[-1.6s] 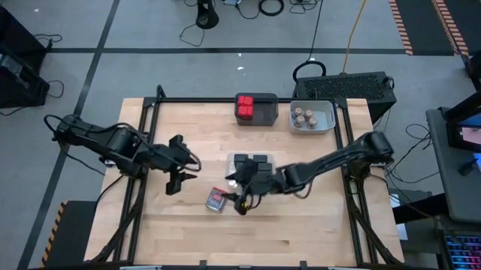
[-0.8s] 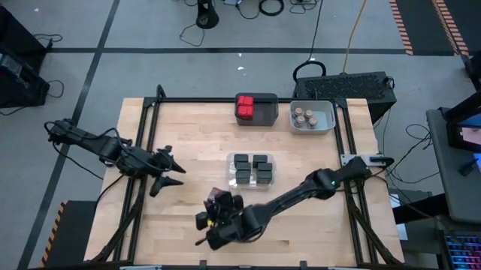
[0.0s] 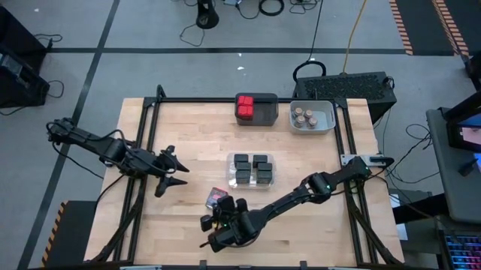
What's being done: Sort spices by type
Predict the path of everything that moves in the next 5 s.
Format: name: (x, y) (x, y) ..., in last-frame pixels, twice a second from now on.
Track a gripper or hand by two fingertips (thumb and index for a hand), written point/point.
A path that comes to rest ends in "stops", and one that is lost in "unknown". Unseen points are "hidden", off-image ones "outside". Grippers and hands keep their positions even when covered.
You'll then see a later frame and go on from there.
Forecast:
spice tin with red lid: (216, 200) (214, 204) (212, 208) (204, 210) (199, 209) (199, 209) (199, 209) (199, 209) (199, 209) hidden hidden
robot's left gripper: (190, 172)/(188, 183) (194, 174)/(192, 185) (193, 174)/(191, 185) (193, 174)/(191, 185) (191, 184)/(185, 196) (194, 184)/(193, 192) (193, 189)/(200, 194) (192, 202)/(202, 205) (192, 202)/(203, 204) (190, 201)/(206, 205) (191, 203)/(208, 207)
robot's right gripper: (213, 204)/(213, 204) (213, 205)/(213, 205) (210, 210)/(210, 210) (214, 221)/(214, 221) (210, 218)/(210, 218) (230, 198)/(230, 198) (269, 171)/(269, 171) (280, 161)/(280, 161) (278, 156)/(278, 156) stops

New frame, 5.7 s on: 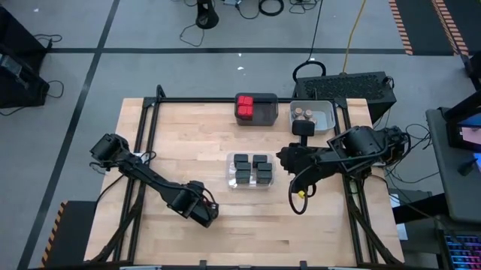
spice tin with red lid: hidden hidden (210, 138) (234, 106) (254, 90) (259, 99) (260, 103) (261, 103) (262, 104) stops
human hand: outside outside outside outside (239, 248)/(230, 238) (247, 246)/(239, 236) (247, 248)/(239, 237) (247, 248)/(238, 236) (248, 248)/(240, 235) (250, 247)/(243, 235) (253, 248)/(247, 237)
robot's left gripper: (192, 206)/(206, 210) (193, 205)/(204, 209) (194, 168)/(204, 173) (227, 98)/(232, 105) (257, 81)/(260, 89) (260, 92)/(261, 102) (258, 95)/(259, 104) (258, 94)/(259, 104) (257, 92)/(259, 105) (256, 91)/(258, 105) (263, 94)/(266, 107)
robot's right gripper: (278, 154)/(278, 154) (278, 154)/(278, 154) (277, 154)/(277, 154) (274, 123)/(274, 123) (273, 110)/(273, 110) (275, 110)/(275, 110) stops

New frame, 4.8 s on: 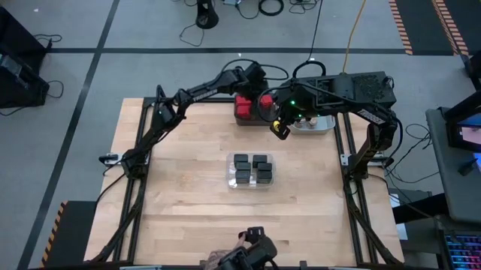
human hand: (251, 246)/(244, 235) (255, 251)/(250, 241) (254, 255)/(247, 246) (251, 253)/(244, 243) outside outside outside outside outside outside outside
robot's left gripper: (260, 93)/(262, 106) (268, 96)/(269, 108) (263, 103)/(263, 105) (261, 101)/(261, 101) (261, 102)/(261, 102) (265, 83)/(265, 83) (249, 90)/(249, 90) (225, 109)/(225, 109) (201, 128)/(201, 128) (197, 135)/(197, 135) (194, 140)/(194, 140)
robot's right gripper: (276, 113)/(276, 113) (277, 113)/(277, 113) (277, 113)/(277, 113) (276, 114)/(276, 114) (276, 114)/(276, 114) (284, 108)/(284, 108) (295, 111)/(295, 111) (286, 137)/(286, 137) (292, 144)/(292, 144) (295, 153)/(295, 153) (304, 153)/(304, 153)

